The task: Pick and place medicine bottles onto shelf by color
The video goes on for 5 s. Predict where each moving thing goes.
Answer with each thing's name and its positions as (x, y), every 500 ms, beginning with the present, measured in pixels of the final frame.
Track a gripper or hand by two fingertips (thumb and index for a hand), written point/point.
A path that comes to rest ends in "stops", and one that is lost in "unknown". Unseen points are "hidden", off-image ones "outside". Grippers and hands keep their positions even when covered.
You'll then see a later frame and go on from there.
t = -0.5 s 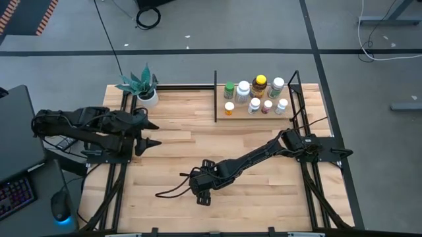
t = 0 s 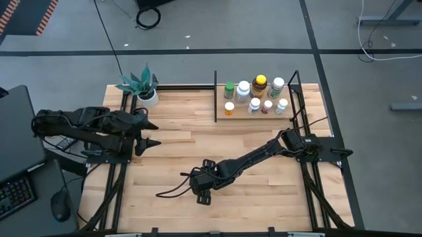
robot's right gripper: (198, 190)/(200, 178) (201, 183)/(202, 177) (217, 152)/(220, 145) (236, 133)/(241, 129) (238, 114)/(243, 111) (237, 114)/(243, 111) (238, 111)/(243, 108) (238, 110)/(244, 107) (237, 109)/(245, 106) (238, 110)/(245, 107) (242, 120)/(248, 116)

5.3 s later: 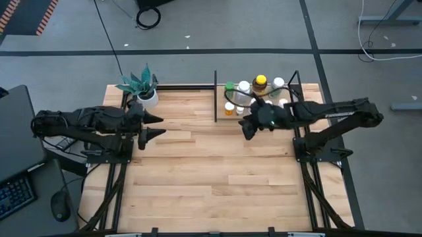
human hand: outside outside outside outside outside outside outside outside (42, 207)/(56, 202) (46, 192)/(58, 189) (50, 196)/(62, 190)
robot's left gripper: (164, 120)/(166, 130) (142, 121)/(142, 122) (147, 130)/(147, 130) (159, 137)/(159, 137) (165, 140)/(165, 140) stops
robot's right gripper: (238, 122)/(243, 118) (249, 124)/(249, 124) (258, 123)/(258, 123) (257, 129)/(257, 129) (256, 135)/(256, 135) stops

